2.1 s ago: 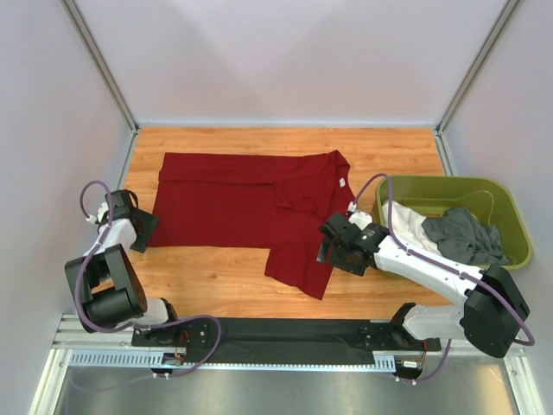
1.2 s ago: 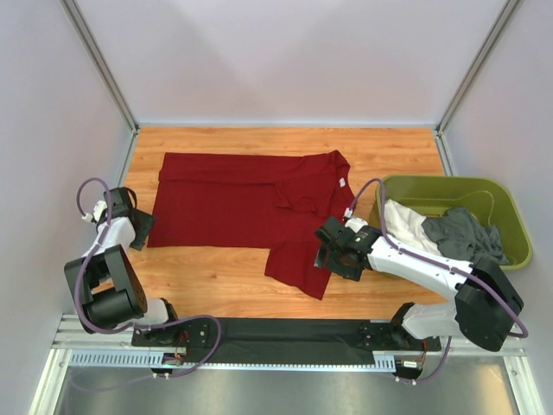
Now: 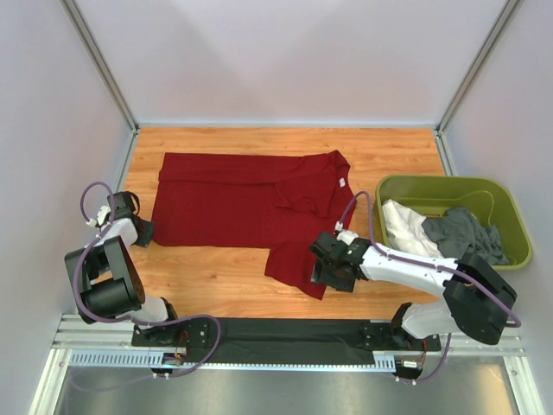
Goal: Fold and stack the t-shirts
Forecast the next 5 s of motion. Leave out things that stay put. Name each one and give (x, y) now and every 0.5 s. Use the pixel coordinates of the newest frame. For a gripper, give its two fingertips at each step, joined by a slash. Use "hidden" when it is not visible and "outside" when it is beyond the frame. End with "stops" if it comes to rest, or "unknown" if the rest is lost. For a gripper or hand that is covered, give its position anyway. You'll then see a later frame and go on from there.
dark red t-shirt: (261, 210) (261, 210) (261, 210) (260, 209) (258, 197) (256, 189) (254, 185) stops
robot's left gripper: (150, 237)/(150, 237) (150, 237)/(150, 237) (150, 237)/(150, 237) (148, 240)/(148, 240) (141, 226)/(141, 226) (138, 209)/(138, 209) (142, 191)/(142, 191) (150, 178)/(150, 178) (152, 176)/(152, 176) (150, 180)/(161, 164) (161, 160)/(180, 142)
robot's right gripper: (315, 283)/(336, 288) (312, 290)/(328, 293) (313, 291)/(314, 292) (322, 269)/(322, 269) (332, 215)/(332, 215) (330, 171)/(330, 171) (336, 157)/(336, 157) (339, 155)/(339, 155) (337, 158)/(337, 158) (317, 148)/(337, 151) (310, 153)/(335, 160)

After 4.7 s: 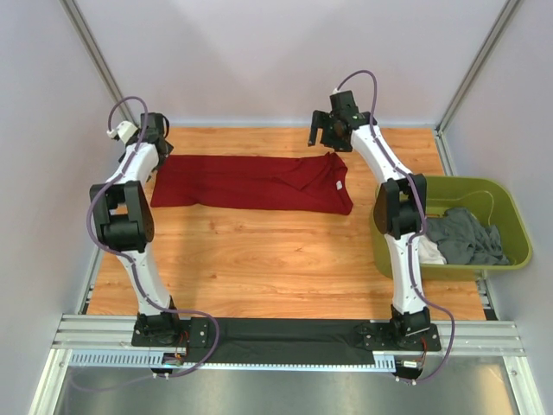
dark red t-shirt: (255, 182) (255, 182) (255, 182) (257, 182) (266, 182) (265, 182) (262, 184) (253, 199) (247, 223) (250, 226) (251, 227)
robot's left gripper: (146, 175)/(161, 155) (193, 156)/(215, 143) (242, 173)/(260, 165) (270, 174)/(288, 165) (240, 172)/(259, 166) (200, 188)/(205, 185) (204, 193)/(206, 193) (219, 239)/(221, 239) (247, 273)/(248, 272) (264, 275)/(266, 275) (253, 234)/(271, 233)
robot's right gripper: (312, 145)/(336, 150) (313, 171)/(333, 178) (312, 173)/(319, 176) (324, 188)/(324, 188) (334, 185)/(334, 185) (327, 179)/(327, 179) (318, 185)/(318, 185) (304, 170)/(304, 170) (269, 169)/(269, 169) (263, 167)/(263, 167) (260, 135)/(280, 140)

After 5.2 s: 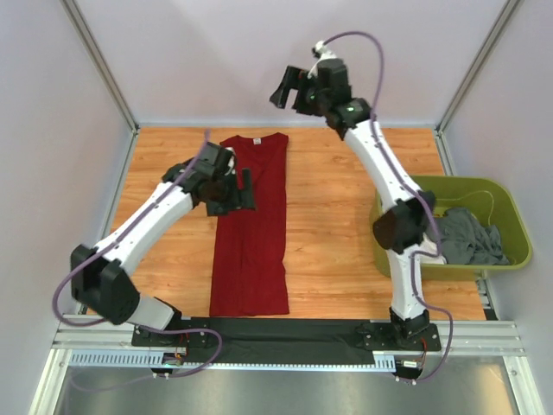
dark red t-shirt: (251, 227) (251, 227) (251, 227) (251, 227) (251, 227) (251, 227) (251, 227) (251, 224) (251, 211) (251, 197) (251, 194)
robot's left gripper: (231, 214)/(257, 210) (201, 277)/(224, 262) (201, 300)/(220, 286) (203, 310)/(217, 298) (202, 314)/(216, 302) (206, 313)/(218, 304) (212, 308)/(212, 308) (211, 301)/(211, 301) (210, 263)/(210, 263) (213, 221)/(213, 221) (217, 202)/(217, 202)
robot's right gripper: (271, 101)/(297, 106) (295, 241)/(321, 245) (284, 294)/(308, 298) (275, 306)/(296, 310) (272, 309)/(287, 312) (277, 307)/(292, 310) (284, 309)/(287, 309) (283, 306)/(283, 306) (279, 261)/(279, 261) (283, 221)/(283, 221) (285, 207)/(285, 207)

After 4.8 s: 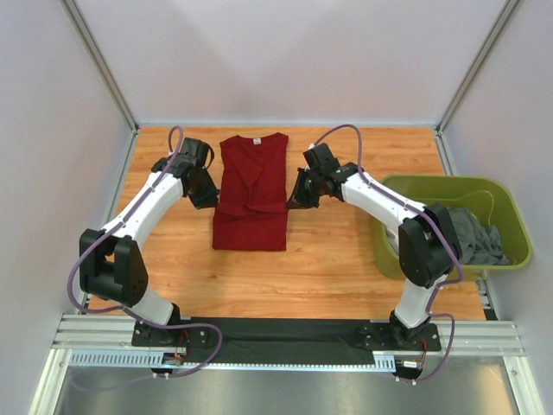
robot's left gripper: (216, 204)/(216, 204) (215, 203)/(215, 203) (217, 202)/(217, 202) (213, 183)/(229, 175) (202, 196)/(226, 184) (206, 242)/(225, 232) (213, 246)/(224, 241) (216, 245)/(217, 245) (212, 246)/(223, 241) (207, 244)/(219, 239) (207, 245)/(217, 241)
robot's right gripper: (287, 207)/(287, 207) (282, 203)/(282, 203) (282, 201)/(282, 201) (277, 182)/(285, 186) (279, 191)/(296, 198) (278, 230)/(293, 233) (282, 244)/(290, 245) (285, 246)/(285, 246) (286, 245)/(287, 245) (286, 246)/(287, 246) (275, 242)/(283, 242)

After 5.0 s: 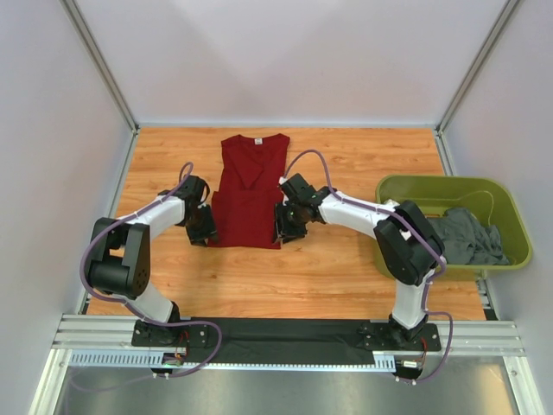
dark red t-shirt: (250, 192) (250, 192) (250, 192) (250, 192) (251, 194) (253, 201) (257, 213) (257, 208) (258, 198) (256, 194) (260, 190)
robot's left gripper: (207, 245)/(217, 241) (205, 243)/(216, 239) (203, 242)/(214, 239) (206, 240)/(215, 237) (210, 245)/(220, 242) (216, 245)/(216, 245) (219, 259)/(219, 259) (213, 250)/(213, 250) (218, 197)/(218, 197) (221, 174)/(221, 174) (225, 172)/(225, 172)
robot's right gripper: (273, 242)/(282, 242) (274, 248)/(284, 247) (278, 247)/(279, 247) (281, 249)/(281, 249) (283, 247)/(283, 247) (285, 246)/(285, 246) (295, 266)/(295, 266) (296, 250)/(296, 250) (300, 194)/(300, 194) (295, 174)/(295, 174) (301, 172)/(301, 172)

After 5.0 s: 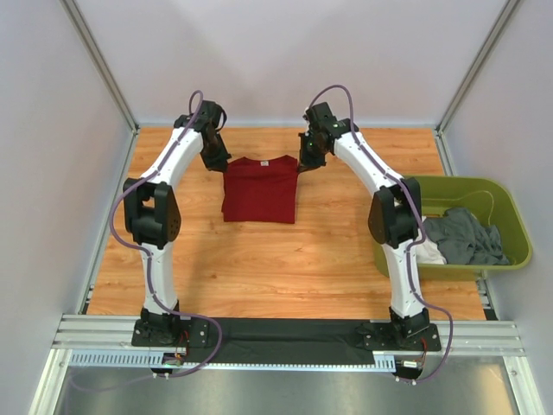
dark red t-shirt: (260, 190) (260, 186) (261, 180) stops
robot's left gripper: (225, 171)/(225, 171) (224, 166)/(224, 166) (229, 166)/(229, 166) (213, 159)/(232, 148) (237, 130)/(237, 130) (245, 150)/(245, 150) (244, 153)/(244, 153) (227, 141)/(242, 133) (211, 171)/(233, 166) (220, 181)/(237, 177) (231, 173)/(231, 173)
robot's right gripper: (301, 171)/(301, 171) (301, 166)/(301, 166) (299, 170)/(299, 170) (296, 149)/(317, 155) (287, 137)/(287, 137) (285, 156)/(285, 156) (285, 154)/(285, 154) (277, 133)/(295, 137) (311, 130)/(340, 134) (333, 162)/(364, 166) (335, 160)/(366, 163)

